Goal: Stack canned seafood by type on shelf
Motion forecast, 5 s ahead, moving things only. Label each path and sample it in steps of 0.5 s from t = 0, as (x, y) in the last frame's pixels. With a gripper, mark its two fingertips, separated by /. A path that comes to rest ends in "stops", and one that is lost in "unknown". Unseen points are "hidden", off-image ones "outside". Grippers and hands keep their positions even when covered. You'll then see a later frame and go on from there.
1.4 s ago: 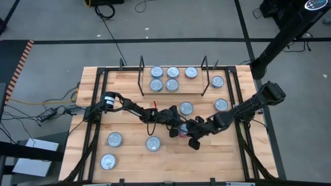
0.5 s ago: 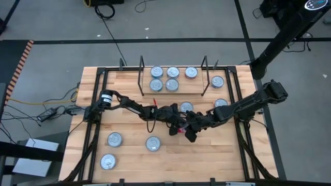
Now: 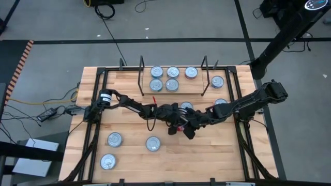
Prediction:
red-labeled seafood can: (182, 128) (182, 128) (183, 127) (184, 127) (184, 126) (185, 126) (185, 126) (185, 124) (185, 114) (185, 105) (186, 96)
robot's left gripper: (185, 123)/(185, 123) (185, 124)/(185, 124) (184, 117)/(184, 117) (178, 118)/(178, 118) (173, 125)/(173, 125) (173, 128)/(173, 128) (175, 124)/(175, 124) (175, 124)/(175, 124) (173, 128)/(173, 128) (173, 124)/(173, 124) (179, 123)/(179, 123)
robot's right gripper: (184, 127)/(184, 127) (183, 126)/(183, 126) (182, 121)/(183, 119) (183, 123)/(183, 118) (183, 121)/(183, 116) (191, 132)/(191, 125) (191, 128)/(189, 119) (187, 130)/(184, 121) (185, 133)/(183, 125) (184, 126)/(183, 121) (185, 98)/(186, 93)

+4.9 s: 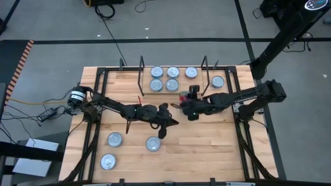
red-labeled seafood can: (185, 97) (188, 93) (190, 89) (192, 85) (193, 84) hidden hidden (193, 84) stops
robot's left gripper: (179, 123)/(179, 123) (179, 123)/(179, 123) (178, 124)/(178, 124) (178, 124)/(178, 124) (178, 124)/(178, 124) (177, 121)/(177, 121) (168, 116)/(168, 116) (158, 117)/(158, 117) (147, 125)/(147, 125) (124, 142)/(124, 142) (117, 140)/(117, 140)
robot's right gripper: (185, 102)/(185, 97) (189, 91)/(189, 86) (190, 89)/(192, 84) (189, 90)/(191, 85) (188, 90)/(190, 84) (187, 86)/(187, 86) (177, 95)/(177, 95) (168, 116)/(168, 116) (181, 124)/(181, 124) (180, 121)/(180, 121) (178, 121)/(178, 121)

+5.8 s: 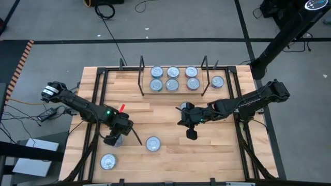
blue-labeled seafood can: (116, 140) (116, 140) (121, 140) (132, 138) (141, 134) (141, 134) (153, 134) (166, 133) (170, 130) stops
robot's left gripper: (121, 133)/(120, 135) (121, 133)/(119, 136) (121, 135)/(121, 135) (137, 129)/(137, 129) (147, 123)/(147, 123) (140, 131)/(140, 131) (152, 130)/(152, 130) (170, 128)/(170, 128) (174, 117)/(174, 117) (167, 117)/(167, 117) (168, 120)/(168, 120)
robot's right gripper: (178, 124)/(178, 124) (177, 124)/(177, 124) (177, 124)/(177, 124) (185, 127)/(185, 127) (188, 132)/(188, 132) (189, 132)/(189, 132) (190, 134)/(190, 134) (191, 135)/(191, 135) (190, 135)/(190, 135) (175, 141)/(175, 141) (173, 139)/(173, 139)

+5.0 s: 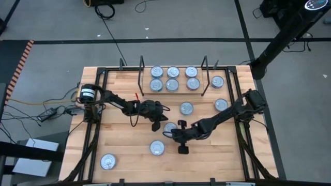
blue-labeled seafood can: (171, 130) (169, 126) (169, 124) (170, 123) (172, 122) (174, 121) (176, 121) (177, 120) (179, 119) (180, 117) (179, 103)
robot's left gripper: (168, 120)/(168, 120) (168, 120)/(168, 120) (168, 123)/(168, 123) (168, 118)/(168, 118) (165, 115)/(165, 116) (166, 113)/(169, 120) (166, 113)/(169, 120) (167, 120)/(167, 121) stops
robot's right gripper: (174, 140)/(174, 140) (171, 132)/(171, 132) (169, 123)/(169, 123) (170, 124)/(170, 123) (176, 117)/(177, 115) (179, 117)/(179, 114) (180, 122)/(180, 118) (181, 126)/(180, 118) (181, 123)/(179, 115) (182, 123)/(180, 117) (179, 110)/(178, 104)

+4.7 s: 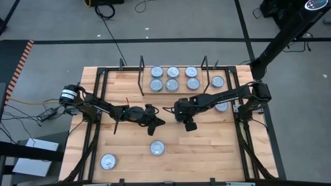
blue-labeled seafood can: (181, 117) (176, 91) (172, 70) stops
small black camera: hidden hidden (188, 182) (185, 177) (186, 174) (186, 174) (186, 174) (187, 178) hidden hidden hidden
robot's right gripper: (182, 121)/(180, 116) (175, 89)/(175, 84) (172, 72)/(172, 67) (171, 71)/(171, 66) (172, 70)/(172, 65) (173, 72)/(173, 67) (173, 75)/(172, 68) (173, 76)/(172, 69) (166, 83)/(166, 83) (162, 105)/(162, 104) (175, 118)/(175, 118)

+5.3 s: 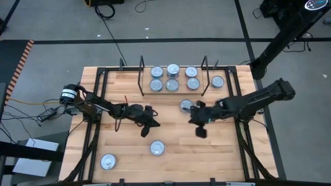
red-labeled seafood can: (221, 105) (221, 105) (220, 105) (219, 106) (219, 106) (195, 122) (188, 129) (187, 134) stops
robot's left gripper: (160, 126)/(160, 126) (167, 119)/(167, 119) (167, 122)/(167, 122) (165, 125)/(165, 125) (165, 124)/(165, 124) (166, 125)/(166, 125) (165, 128)/(165, 129) (167, 128)/(167, 129) (169, 123)/(169, 123) (175, 123)/(175, 123) (183, 122)/(183, 122)
robot's right gripper: (188, 122)/(188, 122) (215, 116)/(215, 116) (219, 111)/(220, 109) (215, 109)/(218, 106) (215, 110)/(216, 110) (198, 123)/(198, 123) (186, 130)/(186, 130) (185, 135)/(185, 135) (188, 138)/(188, 138) (194, 145)/(194, 144) (190, 140)/(190, 140)

